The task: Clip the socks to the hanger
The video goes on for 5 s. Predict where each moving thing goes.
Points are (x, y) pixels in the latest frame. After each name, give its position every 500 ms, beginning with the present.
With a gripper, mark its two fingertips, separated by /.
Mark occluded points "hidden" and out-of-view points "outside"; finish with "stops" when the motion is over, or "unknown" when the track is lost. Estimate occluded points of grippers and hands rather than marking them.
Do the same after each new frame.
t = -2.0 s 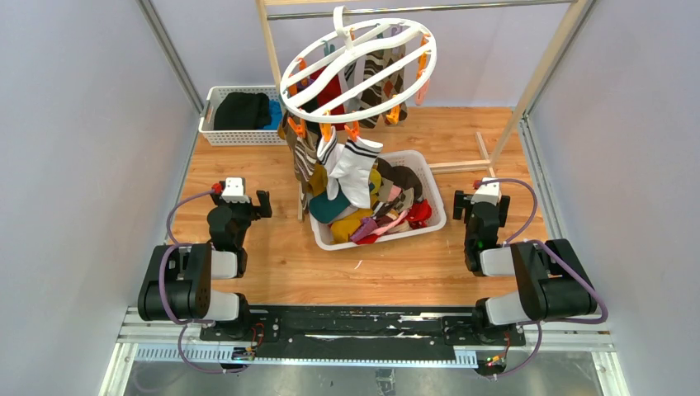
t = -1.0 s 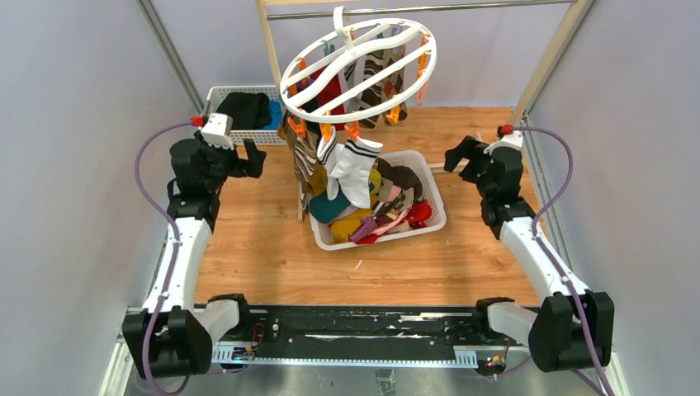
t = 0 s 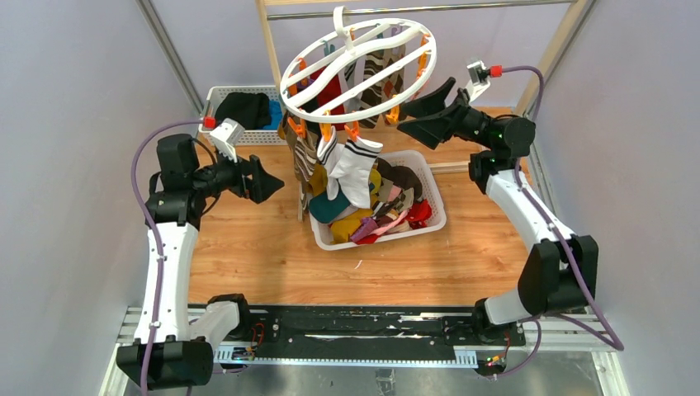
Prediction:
white round clip hanger: (358, 72) (358, 72) (358, 72) (355, 73) (336, 64) (325, 61) stops
robot's left gripper: (260, 168)/(283, 181) (261, 170)/(284, 185) (260, 171)/(284, 186) (260, 171)/(283, 186) (259, 167)/(283, 182) (262, 160)/(284, 173) (278, 138)/(296, 152) (303, 125)/(322, 134) (308, 121)/(324, 125) (309, 118)/(324, 120) (316, 114)/(330, 116)
robot's right gripper: (399, 124)/(398, 108) (391, 131)/(386, 118) (391, 126)/(390, 122) (374, 125)/(374, 122) (340, 117)/(343, 115) (338, 118)/(341, 116) (321, 123)/(325, 121) stops

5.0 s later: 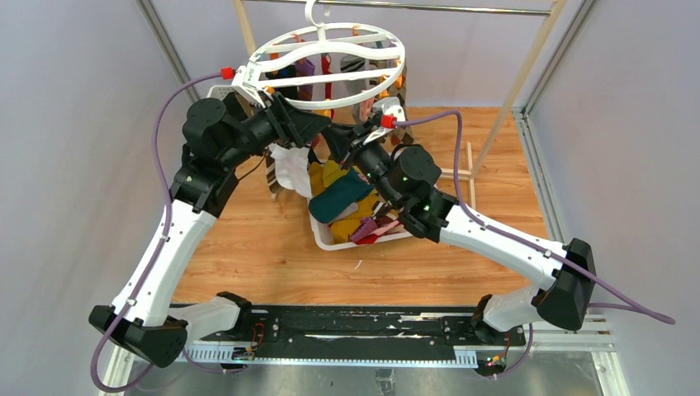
white round clip hanger: (327, 65) (330, 65) (334, 65) stops
robot's left gripper: (316, 114)/(330, 116) (325, 104)/(336, 106) (319, 109)/(334, 111) (309, 116)/(324, 116) (302, 119)/(322, 118) (313, 122)/(326, 122) (314, 114)/(325, 115) (317, 112)/(320, 112) stops
robot's right gripper: (319, 128)/(323, 126) (322, 126)/(326, 124) (319, 130)/(322, 129) (313, 135)/(317, 134) (313, 135)/(317, 134) (313, 135)/(317, 133) (313, 132)/(317, 130) (311, 146)/(329, 137) (374, 172)/(395, 169) (400, 199)/(414, 200) (402, 209)/(407, 210)

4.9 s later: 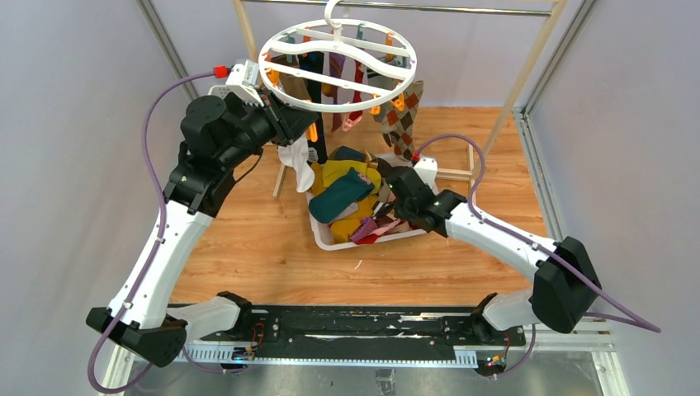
pink sock with mint patches: (393, 216) (390, 208) (387, 201) (396, 190) (381, 202) (379, 205) (377, 209) (378, 191) (371, 182) (346, 174) (339, 178)
brown argyle sock: (394, 201) (389, 190) (384, 179) (386, 163) (354, 175) (339, 188) (338, 191) (342, 189) (343, 188) (350, 186) (355, 185)
robot's right gripper: (401, 207)/(409, 208) (400, 191)/(401, 191) (391, 162)/(392, 162) (394, 137)/(395, 137) (349, 162)/(352, 161) (346, 178)/(364, 170) (338, 201)/(358, 186) (360, 177)/(360, 176) (360, 139)/(361, 139) (328, 129)/(329, 128) (336, 131)/(336, 131)

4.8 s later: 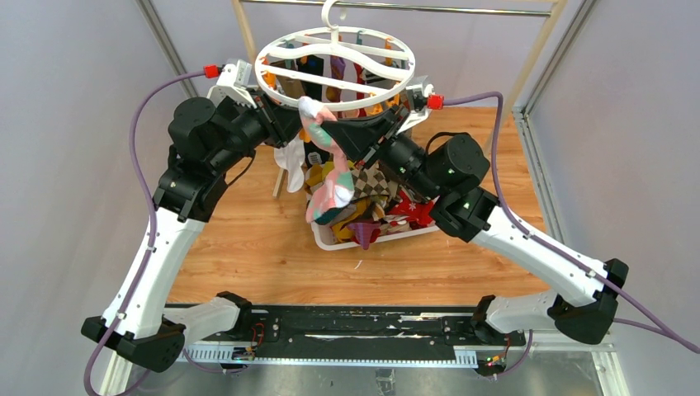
pink sock with mint patches: (329, 166) (351, 194) (374, 221) (382, 225) (387, 221) (379, 214) (361, 197) (347, 187) (342, 182) (340, 179) (338, 177)
robot's right gripper: (323, 122)/(324, 121) (373, 165)/(374, 165) (384, 177)/(405, 170) (335, 244)/(345, 218) (339, 242)/(341, 227) (341, 222)/(341, 221) (338, 170)/(339, 169) (316, 160)/(317, 159) (304, 150)/(305, 149) (301, 144)/(302, 144) (297, 145)/(298, 145)

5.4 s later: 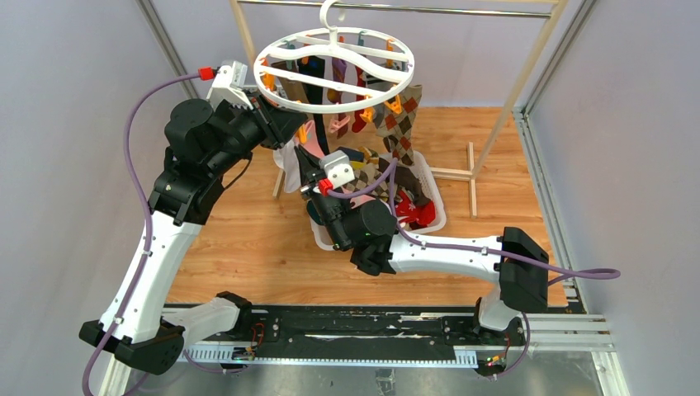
pink sock with mint patches: (337, 177) (337, 177) (338, 176) (339, 175) (346, 179) (354, 186) (353, 186) (351, 185) (351, 185) (349, 184) (342, 181)
robot's left gripper: (302, 113)/(305, 114) (302, 113)/(305, 113) (301, 112)/(305, 113) (296, 116)/(308, 117) (291, 119)/(307, 122) (307, 141)/(322, 148) (306, 154)/(321, 163) (304, 155)/(319, 164) (304, 156)/(317, 166) (303, 156)/(316, 166) (295, 149)/(312, 159)
robot's right gripper: (294, 146)/(295, 145) (295, 143)/(295, 142) (295, 142)/(296, 142) (298, 140)/(299, 139) (313, 150)/(336, 140) (368, 130)/(391, 119) (371, 125)/(388, 113) (367, 120)/(381, 109) (357, 119)/(368, 108) (365, 115)/(368, 111) (336, 124)/(341, 120)

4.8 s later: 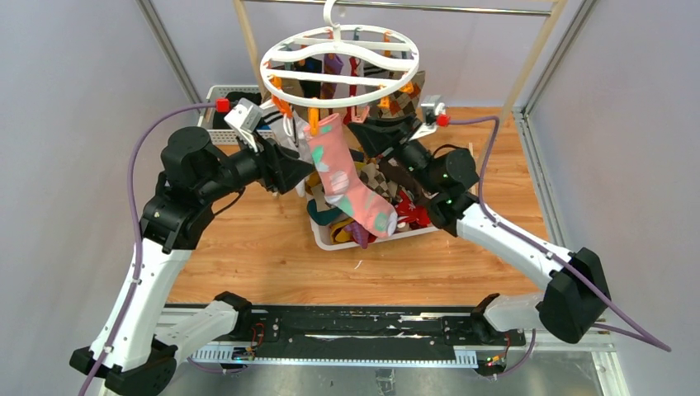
white round clip hanger: (339, 66) (338, 66) (336, 67) (336, 67) (337, 67) (334, 68) (332, 69) (328, 71) stops
pink sock with mint patches: (346, 183) (335, 179) (329, 177) (329, 177) (327, 176) (323, 174) (316, 172) (301, 172) (287, 173) stops
brown argyle sock: (360, 184) (360, 184) (360, 184) (360, 184) (360, 184) (355, 186) (350, 187) (348, 188) (346, 189) (353, 186) (371, 178)
robot's left gripper: (299, 154)/(315, 164) (288, 129)/(307, 139) (297, 117)/(317, 126) (308, 109)/(327, 117) (315, 110)/(324, 114) (311, 107)/(314, 108) (299, 104)/(302, 105) (292, 103)/(295, 104) stops
robot's right gripper: (349, 122)/(353, 118) (325, 125)/(332, 121) (313, 126)/(318, 122) (312, 125)/(317, 122) (311, 126)/(316, 123) (333, 155)/(353, 143) (340, 191)/(350, 185) (273, 188)/(283, 178) (341, 175)/(358, 167) (349, 192)/(364, 186) (381, 170)/(382, 170)

